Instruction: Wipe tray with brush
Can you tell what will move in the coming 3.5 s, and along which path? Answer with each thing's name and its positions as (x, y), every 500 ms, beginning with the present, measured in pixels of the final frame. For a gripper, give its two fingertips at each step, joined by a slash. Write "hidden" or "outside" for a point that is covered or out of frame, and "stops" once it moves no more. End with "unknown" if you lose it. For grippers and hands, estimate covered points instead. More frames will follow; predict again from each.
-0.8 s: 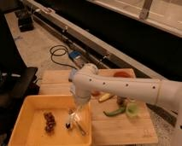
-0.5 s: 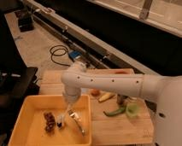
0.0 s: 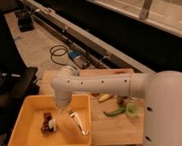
white dish brush: (55, 120) (65, 126) (64, 126) (63, 126) (61, 126) (65, 119) (67, 116) (67, 122)
robot's right gripper: (61, 112)/(60, 112) (71, 117)/(70, 116) (73, 108)/(72, 107) (67, 107)/(66, 106) (68, 117)/(67, 116) (78, 110)/(76, 110) (69, 107)/(68, 107) (68, 116)/(67, 115)

